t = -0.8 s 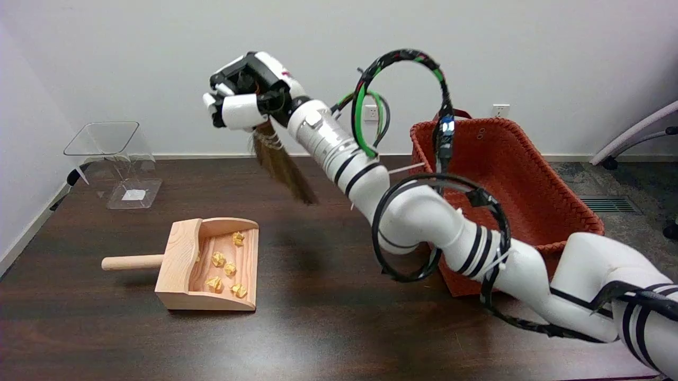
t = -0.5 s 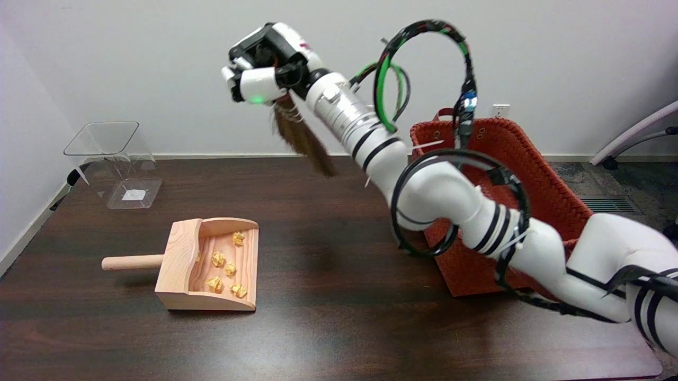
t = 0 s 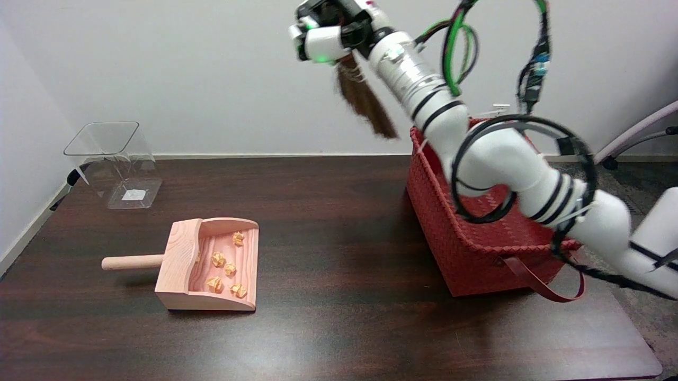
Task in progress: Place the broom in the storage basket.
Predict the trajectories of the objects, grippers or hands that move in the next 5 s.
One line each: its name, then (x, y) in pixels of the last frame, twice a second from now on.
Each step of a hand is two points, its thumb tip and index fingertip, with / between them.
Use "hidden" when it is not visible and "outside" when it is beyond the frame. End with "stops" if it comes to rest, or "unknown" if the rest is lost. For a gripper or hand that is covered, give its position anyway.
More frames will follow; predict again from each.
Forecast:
small brown straw broom: (356, 76) (419, 73) (448, 92) (459, 123) (459, 151) (454, 171) (454, 183) (454, 190) (453, 197) stops
white and black robot hand: (293, 31)/(306, 20) (363, 22)/(377, 13) (396, 40)/(409, 32) (409, 72)/(421, 64) (411, 102)/(422, 94) (405, 122)/(417, 116) (407, 136)/(418, 129) (401, 148)/(412, 129) (392, 159)/(403, 126) (397, 159)/(431, 96) (416, 126)/(467, 56)

